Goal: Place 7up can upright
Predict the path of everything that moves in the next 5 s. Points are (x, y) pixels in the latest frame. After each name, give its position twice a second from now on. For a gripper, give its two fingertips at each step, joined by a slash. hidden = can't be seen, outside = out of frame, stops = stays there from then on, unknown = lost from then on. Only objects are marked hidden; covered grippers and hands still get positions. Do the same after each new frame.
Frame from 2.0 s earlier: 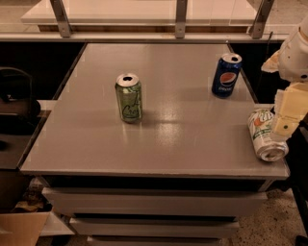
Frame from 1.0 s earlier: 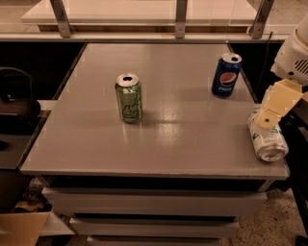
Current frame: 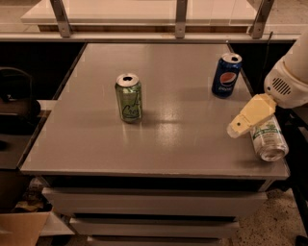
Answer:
white 7up can: (267, 135) (267, 135) (267, 135) (267, 135) (269, 134) (271, 131) (273, 124) (270, 116) (255, 106) (241, 97) (227, 89)
robot gripper: (231, 133)/(290, 88) (232, 130)/(296, 97) (233, 127)/(301, 106) (237, 130)/(302, 118) (244, 131)/(291, 123) (251, 131)/(282, 123) (252, 125)/(282, 116) (249, 117)/(277, 107) (236, 109)/(260, 96) (224, 101)/(244, 85) (212, 95)/(230, 77)

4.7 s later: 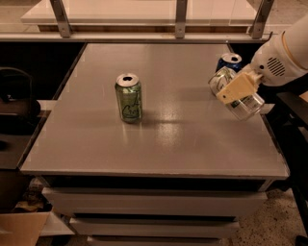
white 7up can: (236, 93) (226, 89) (224, 88) (213, 90) (202, 92) (192, 94) (182, 97) (179, 101) (178, 103) stops
robot gripper: (219, 98)/(239, 81) (211, 95)/(229, 77) (209, 95)/(226, 76) (201, 98)/(216, 77) (193, 101)/(206, 78) (184, 104)/(196, 79) (176, 108)/(189, 81) (173, 112)/(186, 84) (172, 114)/(186, 86) stops

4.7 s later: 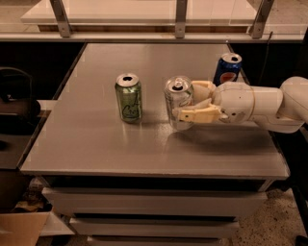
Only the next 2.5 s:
white 7up can: (180, 103) (180, 104) (180, 107) (181, 111) stops
robot gripper: (174, 114)/(187, 87) (174, 116)/(187, 88) (179, 124)/(186, 85) (187, 137)/(183, 79) (193, 138)/(186, 74) (197, 136)/(190, 71)

